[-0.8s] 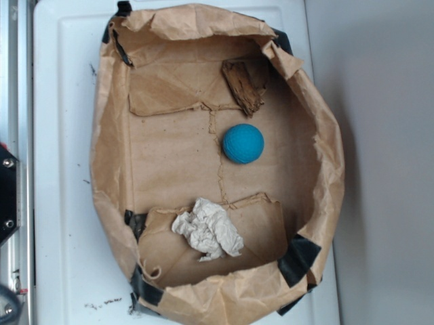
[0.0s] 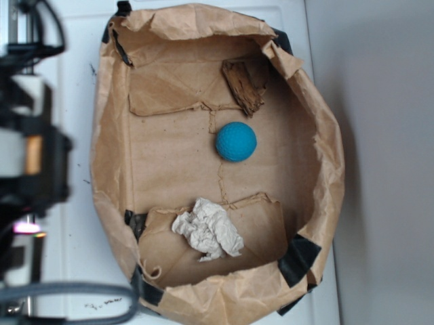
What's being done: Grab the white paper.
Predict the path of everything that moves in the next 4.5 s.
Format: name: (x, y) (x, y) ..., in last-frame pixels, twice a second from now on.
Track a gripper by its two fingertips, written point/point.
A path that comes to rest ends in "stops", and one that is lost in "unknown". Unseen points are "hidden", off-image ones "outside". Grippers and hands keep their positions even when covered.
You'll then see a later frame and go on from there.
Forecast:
black robot gripper: outside (115, 135)/(94, 182) (183, 132)/(159, 176) (237, 129)/(199, 159) (234, 132)/(193, 159) (234, 138)/(193, 165) (214, 161)/(173, 188) (214, 188)/(173, 212) (227, 220)/(186, 234) (225, 225)/(190, 236)

